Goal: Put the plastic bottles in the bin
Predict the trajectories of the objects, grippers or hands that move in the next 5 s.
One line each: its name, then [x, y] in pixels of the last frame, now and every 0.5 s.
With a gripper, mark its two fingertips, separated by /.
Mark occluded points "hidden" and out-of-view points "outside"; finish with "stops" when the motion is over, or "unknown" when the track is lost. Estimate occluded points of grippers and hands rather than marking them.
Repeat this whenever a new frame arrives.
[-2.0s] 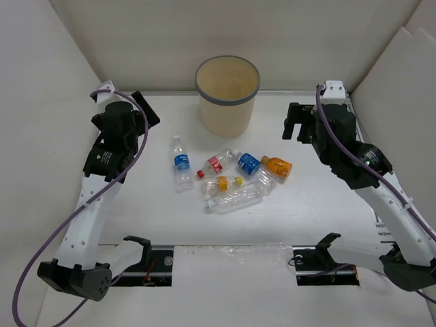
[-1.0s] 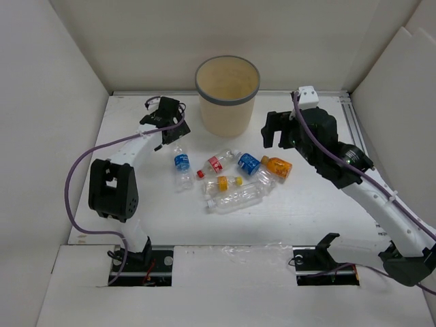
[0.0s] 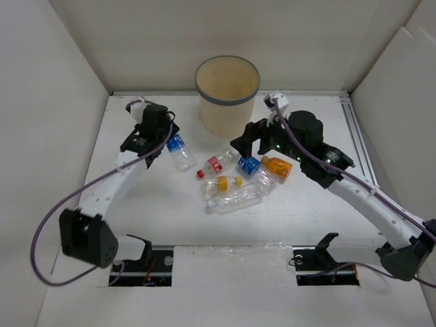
clear bottle with light blue label: [177, 147] [187, 115] [191, 103] [223, 64] [232, 65] hidden hidden hidden hidden hidden hidden
clear bottle with red label and cap: [217, 163] [217, 163] [217, 163] [217, 163] [217, 163] [217, 163] [217, 163] [213, 166] [209, 168] [202, 161] [194, 118]
robot's left gripper: [164, 133]/[172, 126] [184, 98]/[193, 95] [189, 90]/[200, 86] [145, 85]/[167, 71] [160, 105]/[184, 95] [191, 126]/[211, 127] [218, 147]/[235, 156] [210, 155]/[229, 164] [200, 160]/[219, 166] [192, 157]/[203, 158] [187, 105]/[200, 102]
robot's right gripper: [231, 141]/[251, 130] [190, 141]/[198, 128] [179, 127]/[182, 123] [212, 57]/[220, 54] [221, 66]/[239, 65] [250, 83]/[273, 81] [243, 118]/[265, 112] [244, 119]/[266, 111] [241, 122]/[263, 114] [238, 124]/[260, 114] [226, 138]/[235, 125]

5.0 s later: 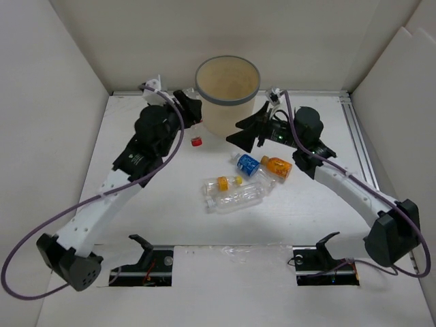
clear bottle with red label and cap: [193, 117] [215, 110] [213, 105] [221, 67] [226, 80] hidden hidden hidden hidden hidden hidden
clear bottle with dark blue label: [254, 170] [254, 170] [254, 170] [254, 170] [254, 170] [254, 170] [254, 170] [254, 170] [254, 171] [254, 171] [260, 163]
large clear unlabelled bottle: [236, 198] [236, 198] [236, 198] [236, 198] [236, 198] [236, 198] [236, 198] [236, 198] [236, 198] [231, 209] [226, 217]
robot's left gripper: [187, 105]/[200, 102] [216, 95]/[226, 96] [214, 89]/[228, 92] [171, 83]/[194, 73] [169, 109]/[194, 99] [198, 133]/[222, 130] [223, 156]/[241, 143] [229, 159]/[244, 142] [232, 162]/[241, 151] [233, 159]/[236, 155] [238, 148]/[242, 144]
robot's right gripper: [226, 138]/[235, 125] [212, 141]/[209, 126] [207, 132]/[205, 126] [211, 83]/[214, 79] [218, 80]/[235, 77] [243, 64]/[265, 63] [269, 100]/[294, 101] [275, 104]/[300, 105] [278, 108]/[302, 108] [280, 111]/[304, 110] [279, 112]/[303, 110]

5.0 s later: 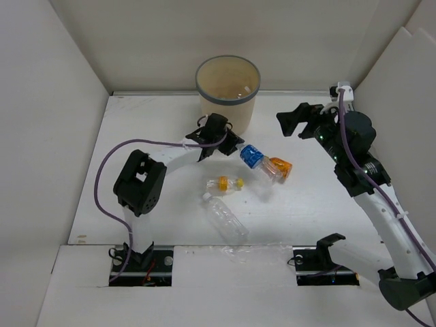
clear bottle with dark blue label: [260, 163] [264, 136] [257, 110] [247, 71] [221, 91] [220, 100] stops
small orange bottle: [277, 166] [277, 166] [277, 166] [277, 166] [277, 166] [277, 166] [277, 166] [276, 167] [274, 163] [261, 133] [246, 129]
large clear unlabelled bottle: [225, 217] [231, 212] [236, 208] [235, 209] [236, 206] [236, 207] [236, 208] [236, 208] [235, 211] [235, 207] [234, 211]
robot's left gripper: [239, 146]/[243, 142] [246, 99]/[251, 96] [232, 101]/[252, 92] [173, 115]/[196, 105] [185, 137]/[209, 132] [187, 149]/[211, 139] [189, 144]/[212, 134] [188, 144]/[211, 134] [189, 143]/[212, 134] [230, 131]/[247, 134] [241, 121]/[256, 129]
robot's right gripper: [278, 113]/[302, 110] [258, 133]/[280, 121] [244, 134]/[255, 127] [236, 63]/[248, 59] [217, 56]/[238, 51] [269, 92]/[295, 87] [272, 154]/[292, 151] [268, 168]/[287, 166] [270, 172]/[282, 171] [255, 139]/[263, 135] [243, 139]/[245, 132]

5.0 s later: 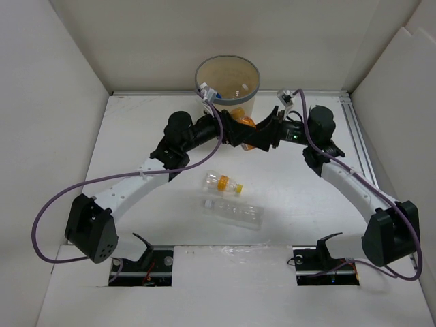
small orange bottle: [245, 128] [245, 121] [234, 58] [232, 93] hidden hidden hidden hidden hidden hidden hidden
small clear bottle with yellow cap: [222, 183] [222, 183] [222, 183] [222, 183] [221, 184] [225, 180] [232, 148] [235, 135] [236, 131] [236, 98] [226, 74]
robot's left gripper: [241, 120]/[256, 128] [244, 115]/[251, 118] [223, 49]/[235, 47] [214, 58]/[239, 53] [190, 78]/[217, 73] [179, 97]/[205, 92] [190, 114]/[214, 111] [212, 115]/[233, 118] [230, 119]/[237, 120] [226, 90]/[237, 89] [212, 51]/[236, 47]
robot's right gripper: [242, 140]/[245, 132] [244, 143]/[246, 130] [252, 143]/[263, 135] [227, 181]/[241, 165] [222, 186]/[237, 171] [221, 185]/[230, 176] [225, 158]/[237, 150] [228, 140]/[239, 134] [228, 138]/[238, 132] [237, 135]/[256, 127] [234, 175]/[250, 160]

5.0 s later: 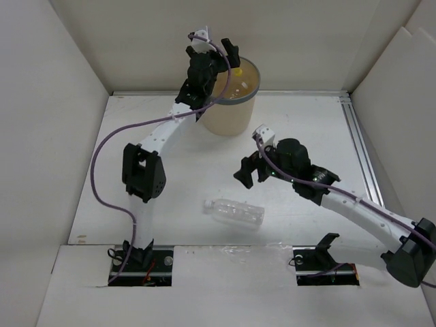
small clear bottle with yellow cap: [226, 74] [219, 92] [218, 94] [218, 94] [218, 94] [218, 94] [218, 94] [218, 94] [220, 93] [225, 91] [236, 91]
large clear unlabelled bottle: [235, 210] [235, 210] [233, 208] [240, 146] [232, 125] [225, 126] [220, 122] [216, 77] [224, 54] [234, 74] [222, 86]
robot's left gripper: [212, 51]/[236, 47] [201, 62]/[226, 57] [172, 100]/[197, 92] [185, 144]/[205, 143] [203, 135]/[218, 145] [225, 139]/[232, 150] [234, 143]/[235, 145] [228, 84]/[234, 88] [216, 60]/[240, 60] [208, 53]/[234, 52] [175, 73]/[203, 67]
robot's right gripper: [233, 175]/[250, 160] [224, 210]/[238, 190] [217, 207]/[220, 201] [220, 138]/[228, 134] [214, 114]/[216, 109] [206, 120]/[205, 114] [204, 121]/[203, 115] [263, 106]/[268, 96] [282, 132]/[294, 116] [281, 133]/[298, 123] [286, 132]/[307, 125]

